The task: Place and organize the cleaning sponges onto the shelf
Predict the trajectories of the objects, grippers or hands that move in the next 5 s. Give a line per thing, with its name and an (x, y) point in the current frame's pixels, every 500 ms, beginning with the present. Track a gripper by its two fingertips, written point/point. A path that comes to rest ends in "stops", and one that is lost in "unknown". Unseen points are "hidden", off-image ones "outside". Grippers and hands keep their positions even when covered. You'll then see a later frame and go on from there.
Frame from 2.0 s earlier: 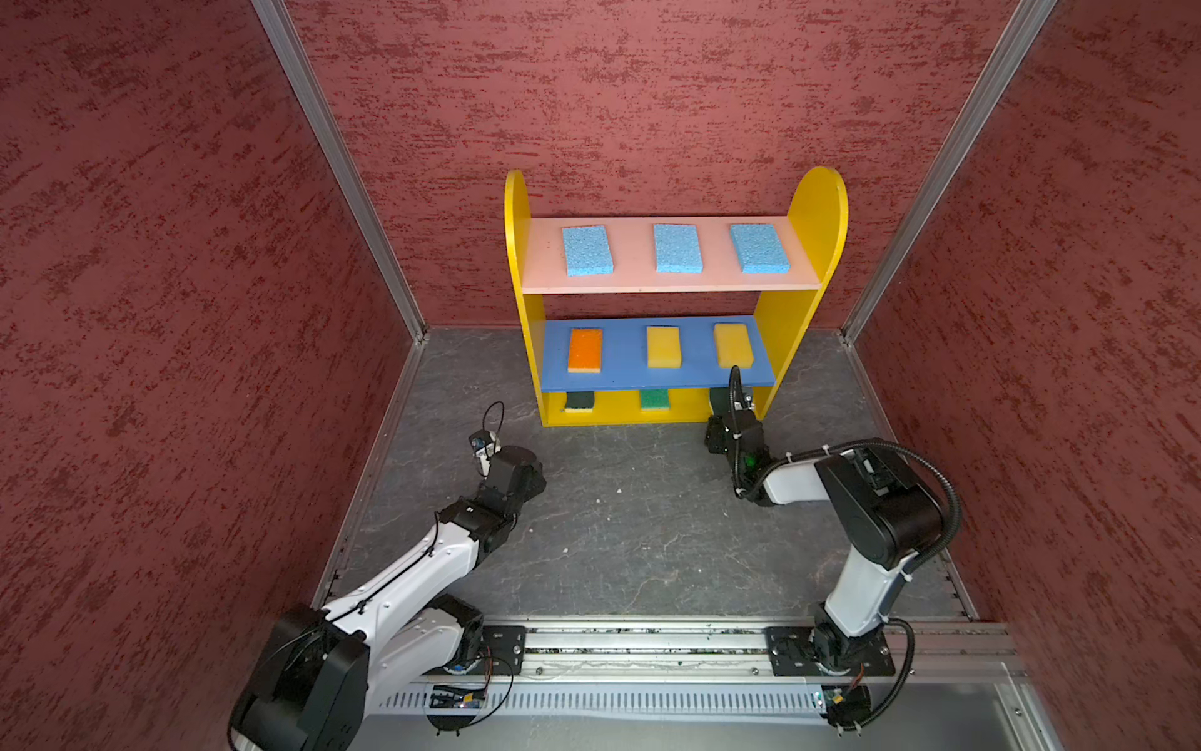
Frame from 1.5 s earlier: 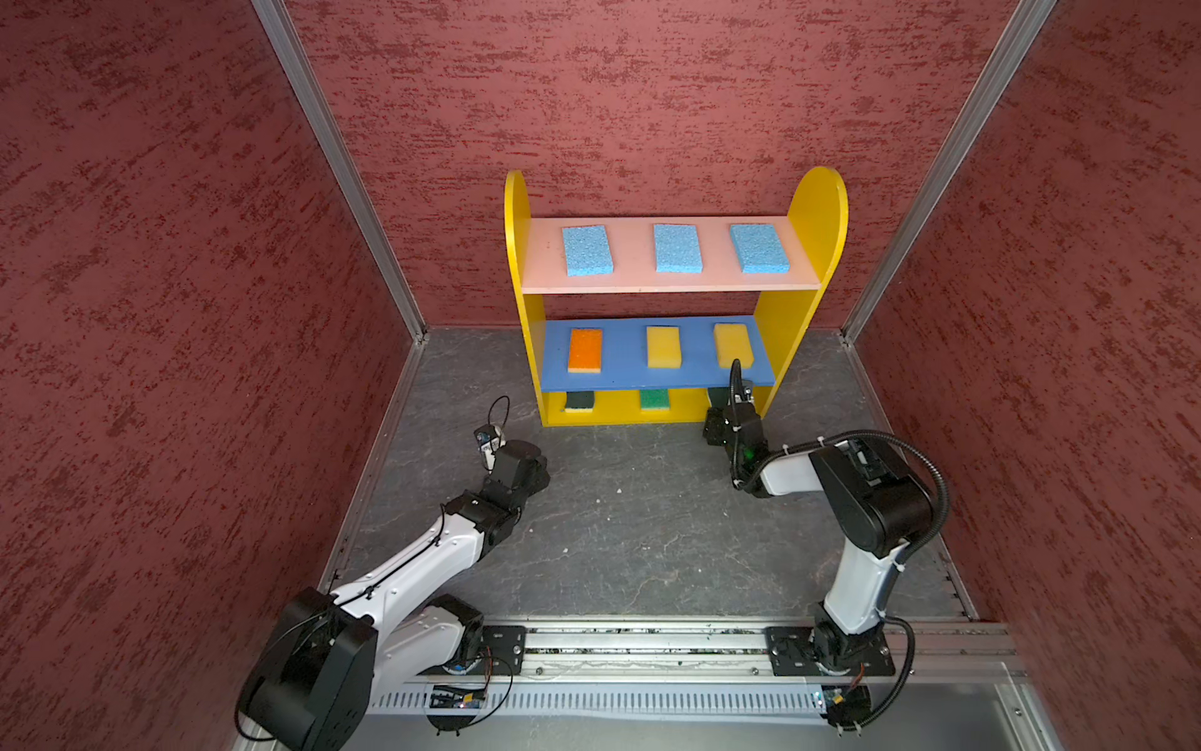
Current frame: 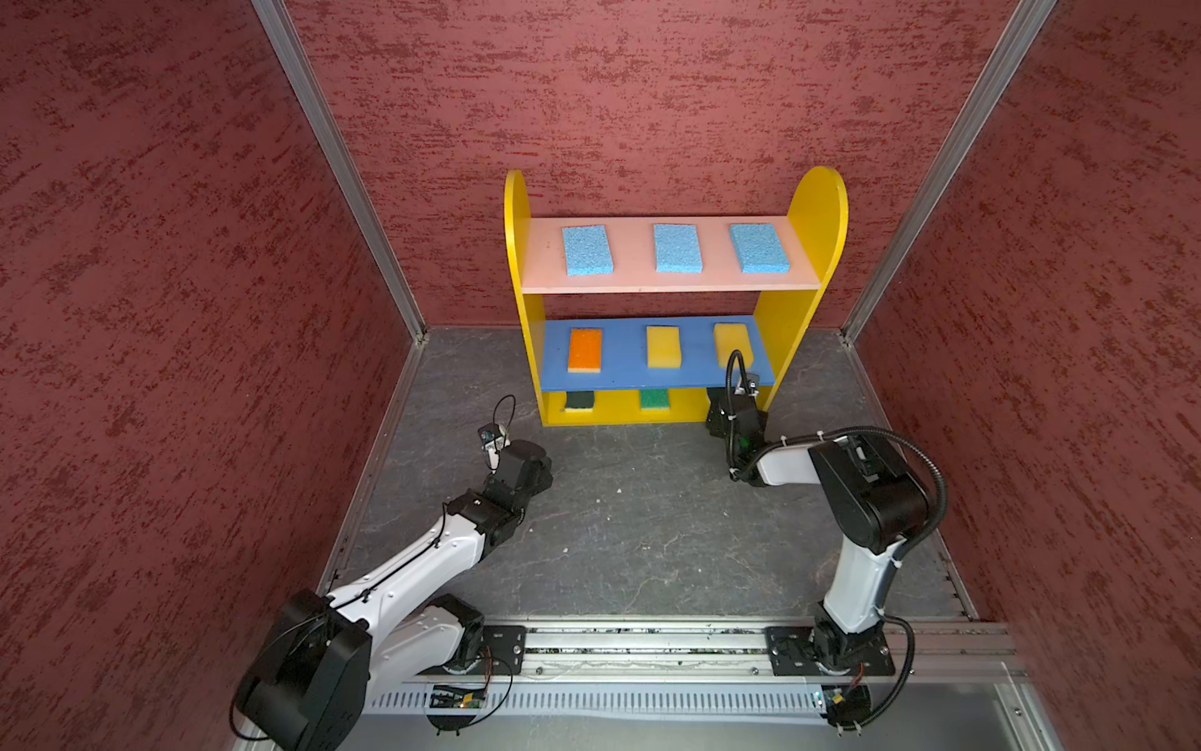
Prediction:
right gripper: (708, 406)/(738, 406) (711, 413)/(739, 411) (719, 436)/(739, 439) (712, 454)/(725, 460) (713, 455)/(721, 459) (720, 449)/(727, 451) (723, 441)/(728, 442) (724, 434)/(730, 436) (725, 427)/(731, 428) (726, 422)/(731, 422) (725, 417)/(731, 417)

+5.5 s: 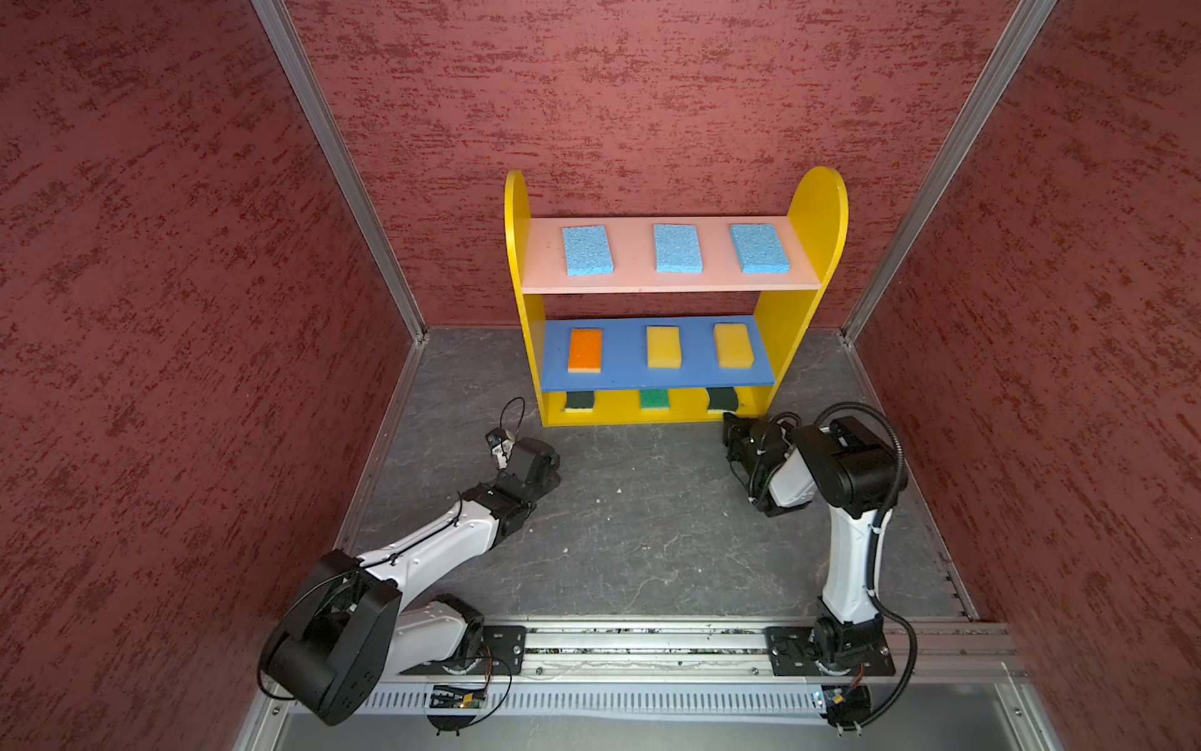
left gripper: (539, 456)/(557, 473) (540, 454)/(558, 471) (540, 452)/(559, 469) (540, 452)/(559, 469) (541, 452)/(559, 469) (544, 449)/(561, 466) (546, 449)/(563, 466) (540, 449)/(557, 467) (527, 456)/(546, 471) (518, 458)/(538, 473) (516, 446)/(538, 466)
right gripper: (724, 413)/(730, 413) (722, 410)/(729, 410) (721, 407)/(728, 407) (724, 407)/(730, 407) (726, 407)/(734, 407) (730, 407)/(736, 407) (730, 407)/(736, 407) (732, 419)/(739, 417) (734, 437)/(745, 436) (746, 441)/(759, 431) (764, 437)/(784, 421)

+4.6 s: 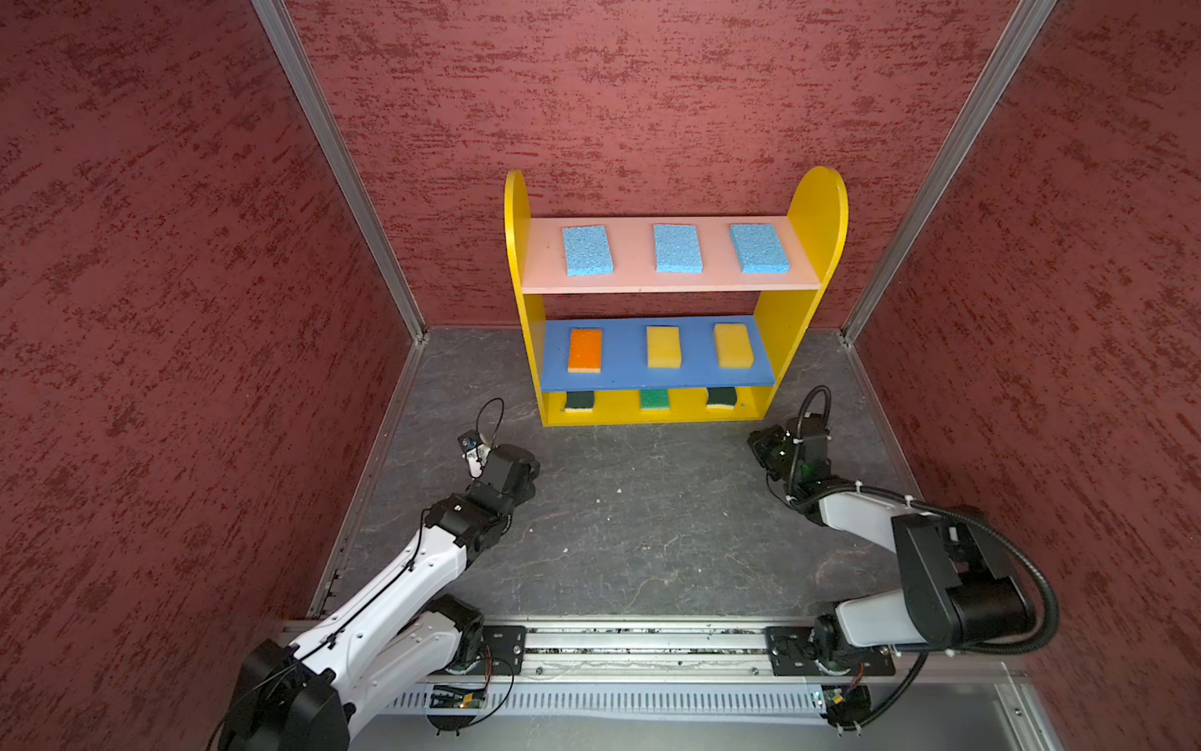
left gripper: (516, 458)/(537, 473) (516, 443)/(539, 464) (507, 428)/(533, 448) (491, 417)/(525, 432) (454, 416)/(506, 415) (440, 416)/(495, 407) (441, 418)/(494, 408) (444, 417)/(497, 407) (450, 418)/(502, 410) stops
right gripper: (749, 441)/(762, 430) (768, 436)/(790, 419) (779, 422)/(810, 416) (790, 412)/(830, 414) (799, 413)/(849, 418) (805, 414)/(858, 422) (806, 412)/(861, 422) (798, 418)/(852, 425) (790, 417)/(845, 423) stops

